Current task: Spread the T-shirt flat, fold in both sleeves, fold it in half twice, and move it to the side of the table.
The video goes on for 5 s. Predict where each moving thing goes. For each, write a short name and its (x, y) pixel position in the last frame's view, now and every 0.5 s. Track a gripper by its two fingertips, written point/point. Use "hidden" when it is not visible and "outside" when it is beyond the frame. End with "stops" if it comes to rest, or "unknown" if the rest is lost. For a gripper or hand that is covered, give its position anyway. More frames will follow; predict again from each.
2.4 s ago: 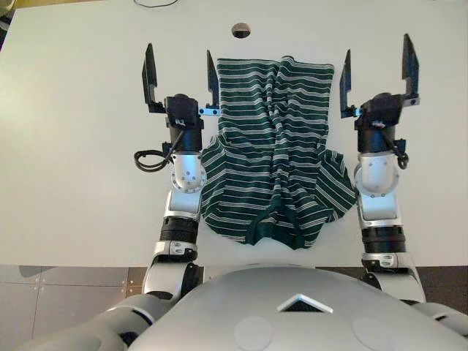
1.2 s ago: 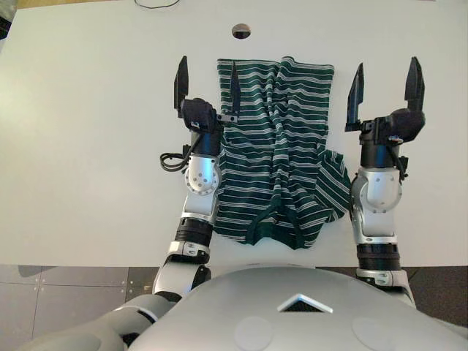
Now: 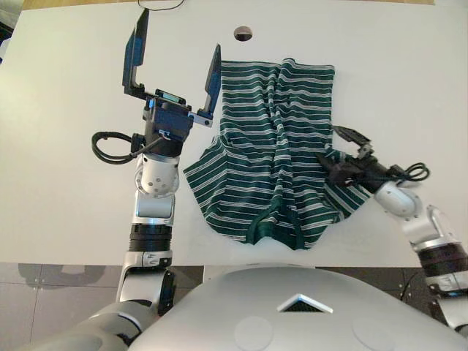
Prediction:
green striped T-shirt: (276, 156) (287, 156) (298, 155) (298, 155) (298, 155) (298, 155) (298, 155) (298, 155) (301, 153) (304, 153) (305, 153)
left gripper: (147, 8)/(219, 44) (112, 33)/(178, 66) (77, 57)/(138, 88) (142, 127)/(166, 156) (201, 166)/(201, 193) (206, 159)/(205, 184) (199, 166)/(198, 176) (195, 162)/(195, 166) (224, 159)/(224, 163) (258, 161)/(261, 170) (248, 143)/(258, 157)
right gripper: (316, 153)/(333, 127) (339, 116)/(376, 80) (362, 79)/(419, 34) (391, 37)/(450, 13) (409, 13)/(467, 0) (412, 25)/(467, 4) (414, 35)/(467, 14) (417, 43)/(467, 21) (420, 46)/(467, 25) (430, 45)/(467, 27) (426, 76)/(454, 57)

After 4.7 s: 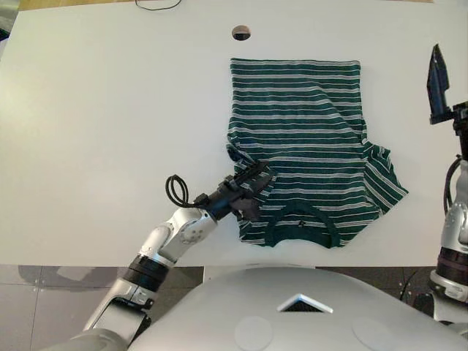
left gripper: (267, 162)/(272, 175) (235, 130)/(249, 145) (204, 97)/(226, 115) (179, 72)/(208, 92) (181, 79)/(209, 98) (181, 79)/(211, 98) (183, 88)/(210, 106) (186, 92)/(212, 109) (191, 94)/(216, 112) (197, 152)/(207, 169) (221, 201)/(218, 216)
right gripper: (437, 44)/(467, 28) (418, 98)/(444, 77) (400, 152)/(420, 127) (388, 194)/(402, 168) (402, 186)/(404, 179) (403, 184)/(404, 179) (402, 164)/(404, 160) (361, 159)/(364, 154) (335, 174)/(345, 160) (360, 200)/(369, 179) (363, 222)/(364, 199)

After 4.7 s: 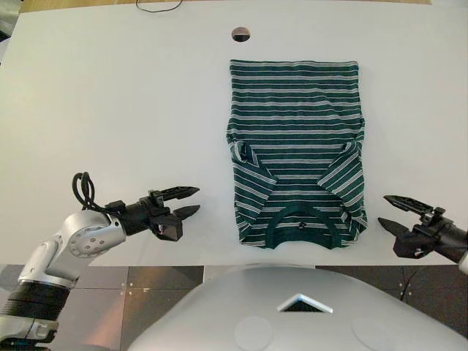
green striped T-shirt: (296, 152) (296, 152) (296, 152) (296, 152) (281, 164) (278, 125) (277, 114) (274, 105) (264, 105) (257, 105) (262, 105)
left gripper: (200, 189)/(200, 205) (235, 209)/(230, 224) (242, 216)/(239, 225) (249, 222)/(249, 226) (236, 234)/(235, 238) (233, 117)/(236, 121) (224, 83)/(233, 96) (211, 55)/(228, 75) (189, 53)/(210, 72) (173, 53)/(197, 70) (182, 56)/(204, 74)
right gripper: (378, 218)/(383, 197) (353, 225)/(351, 200) (353, 223)/(352, 208) (352, 221)/(352, 216) (363, 215)/(364, 210) (345, 109)/(347, 104) (336, 88)/(345, 73) (327, 74)/(341, 51) (318, 86)/(330, 63) (308, 96)/(318, 73) (296, 98)/(302, 75)

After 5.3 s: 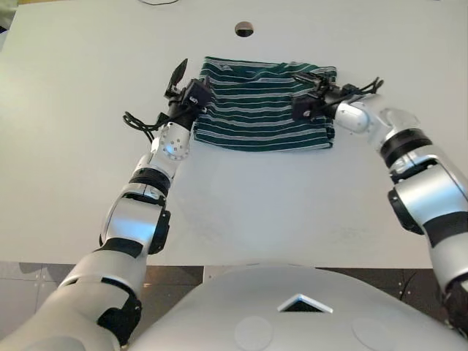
green striped T-shirt: (265, 105) (261, 129) (257, 153) (261, 153) (256, 143) (257, 149) (259, 154) (258, 155) (258, 155) (248, 164) (258, 147)
left gripper: (187, 59)/(208, 76) (180, 57)/(203, 73) (172, 56)/(197, 71) (200, 83)/(219, 87) (167, 48)/(185, 45) (123, 39)/(161, 38) (79, 29)/(137, 31) (242, 167)/(263, 212) (275, 146)/(290, 187) (260, 178)/(266, 216) (225, 146)/(249, 189)
right gripper: (289, 99)/(292, 75) (284, 133)/(287, 112) (279, 167)/(282, 148) (276, 165)/(280, 146) (279, 164)/(282, 143) (282, 167)/(287, 145) (285, 170)/(292, 147) (346, 75)/(375, 43) (299, 88)/(312, 62) (270, 97)/(278, 71) (278, 95)/(288, 71)

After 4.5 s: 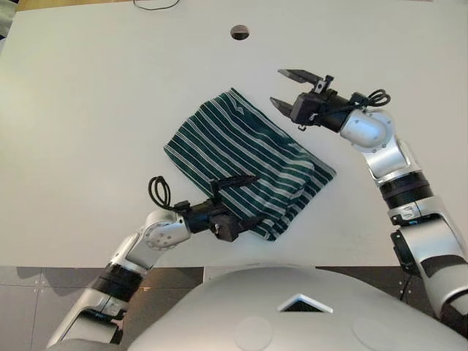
green striped T-shirt: (248, 164) (258, 147) (268, 131) (273, 121) (272, 123) (272, 123) (273, 123) (273, 122) (275, 123) (269, 152) (271, 136)
left gripper: (260, 178)/(266, 216) (225, 146)/(249, 189) (191, 115)/(232, 163) (176, 97)/(216, 145) (189, 98)/(203, 139) (201, 138)/(195, 172) (240, 139)/(229, 172) (244, 152)/(238, 172) (241, 160)/(240, 167) (242, 202)/(240, 207) (237, 146)/(238, 151)
right gripper: (270, 97)/(278, 71) (278, 95)/(288, 71) (286, 92)/(298, 70) (304, 110)/(317, 88) (335, 159)/(348, 132) (324, 189)/(325, 161) (305, 181)/(302, 152) (301, 173)/(295, 149) (294, 175)/(291, 168) (301, 198)/(300, 194) (307, 134)/(307, 130)

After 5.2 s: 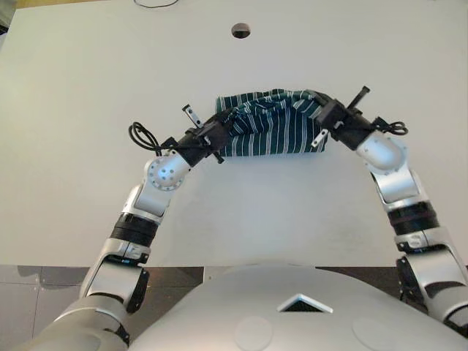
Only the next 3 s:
green striped T-shirt: (271, 124) (270, 120) (266, 113) (262, 107) (347, 77) (441, 97) (441, 97)
left gripper: (234, 109)/(236, 113) (214, 81)/(228, 104) (187, 69)/(214, 83) (159, 57)/(199, 63) (140, 61)/(187, 57) (138, 90)/(184, 83) (153, 77)/(201, 71)
right gripper: (306, 94)/(309, 90) (305, 105)/(316, 78) (288, 103)/(302, 80) (272, 101)/(288, 83) (359, 81)/(364, 75) (448, 97)/(467, 83) (306, 64)/(338, 55)

